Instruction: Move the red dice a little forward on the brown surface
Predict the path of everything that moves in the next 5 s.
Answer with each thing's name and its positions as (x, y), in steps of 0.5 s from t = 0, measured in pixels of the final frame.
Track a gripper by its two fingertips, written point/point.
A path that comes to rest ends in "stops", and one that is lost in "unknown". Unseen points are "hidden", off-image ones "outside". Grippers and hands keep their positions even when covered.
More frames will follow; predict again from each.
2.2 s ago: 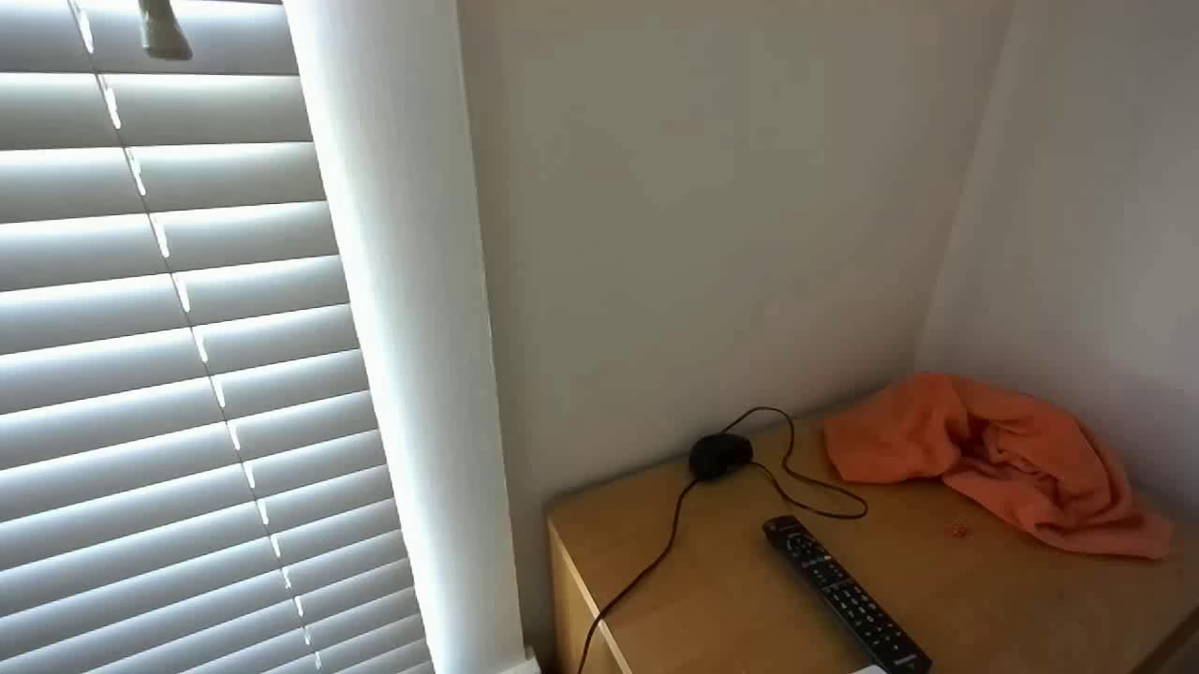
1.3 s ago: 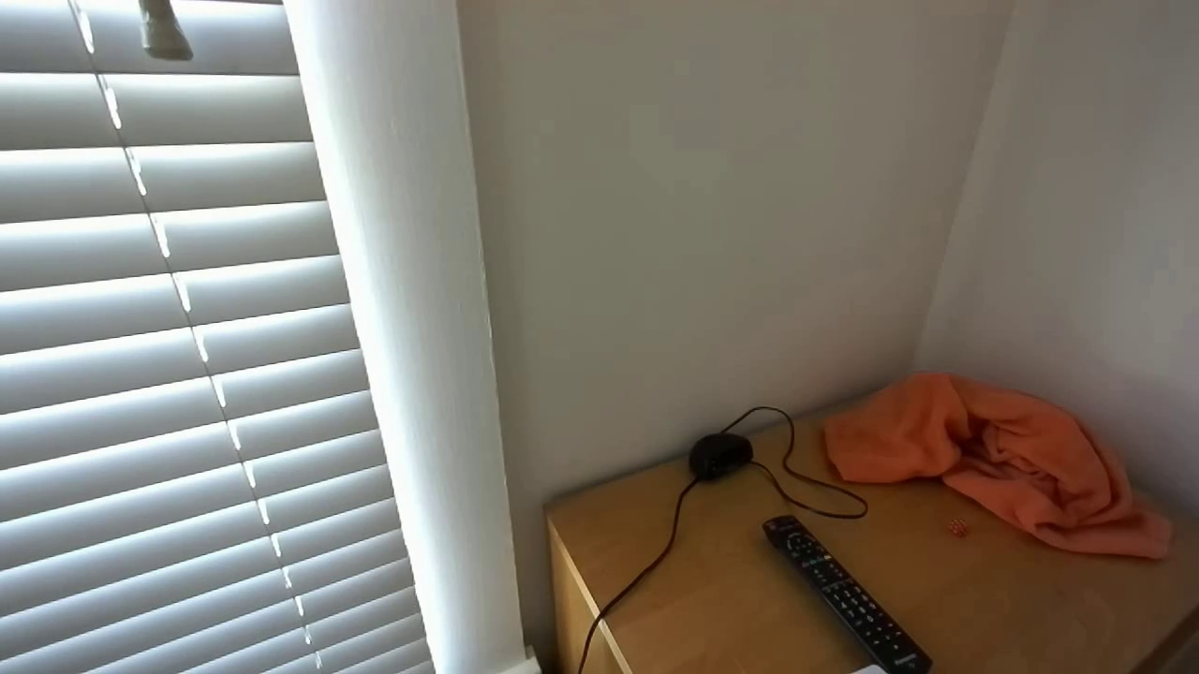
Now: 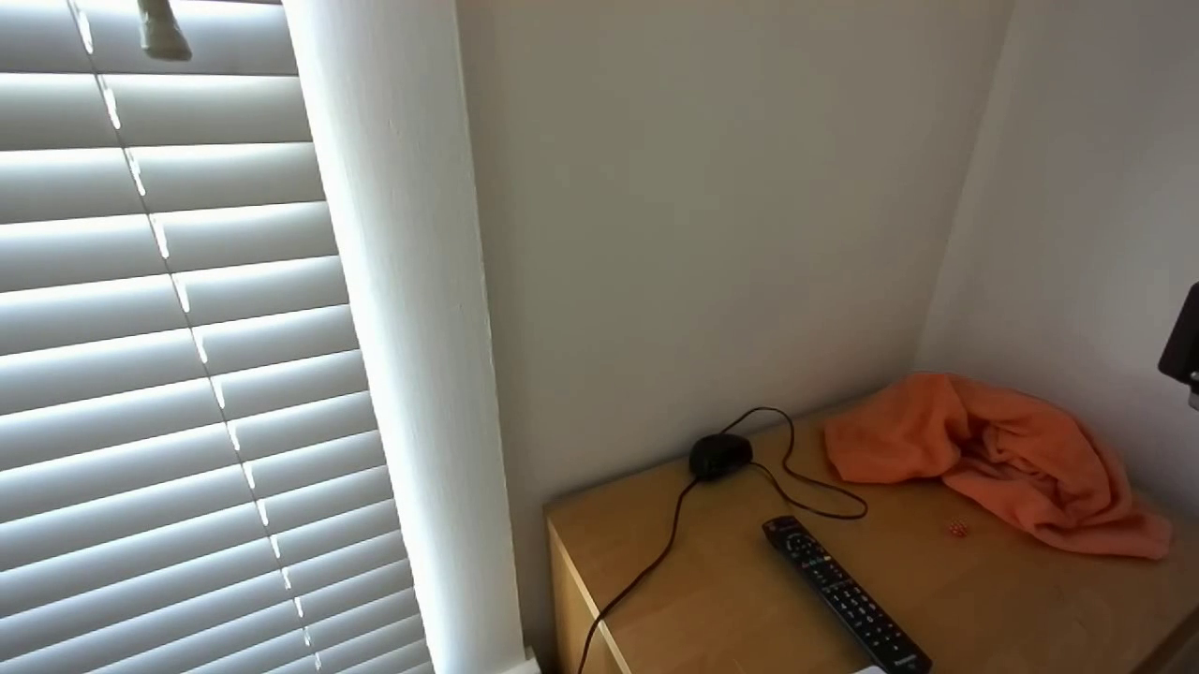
gripper: outside outside outside/(1130, 446) (1173, 506)/(1070, 454) (1177, 508)/(1074, 458) (1144, 543)/(1043, 502) (1117, 549)/(1023, 511) (1085, 552)/(998, 514) (1032, 549)/(956, 510) (1013, 543)/(942, 504) (989, 541)/(947, 516)

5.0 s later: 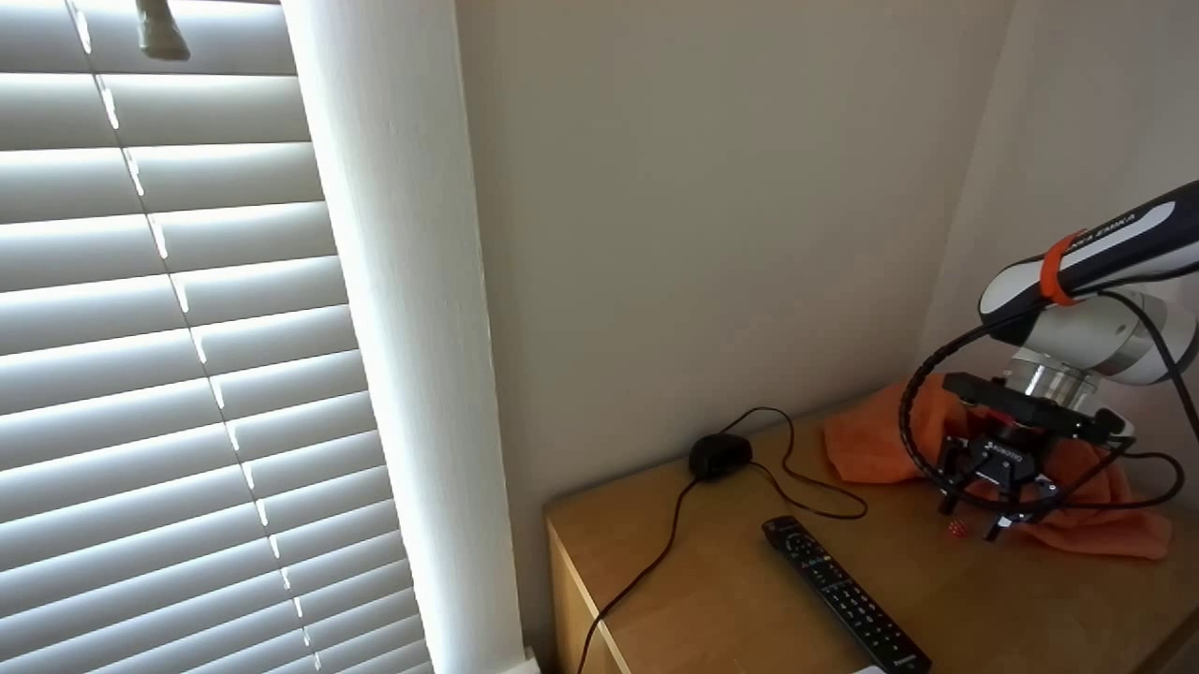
small red dice: (955, 530) (954, 528) (929, 523) (909, 508) (912, 502) (926, 507) (933, 512) hidden hidden (942, 519) (942, 519)
gripper: (989, 541)/(947, 516) (968, 532)/(955, 525) (942, 528)/(930, 521) (915, 508)/(904, 501) (922, 502)/(911, 495) (938, 508)/(927, 501) (944, 509)/(932, 503) (950, 510)/(938, 503) (971, 525)/(929, 503) (986, 521)/(919, 490) (1015, 488)/(941, 461)

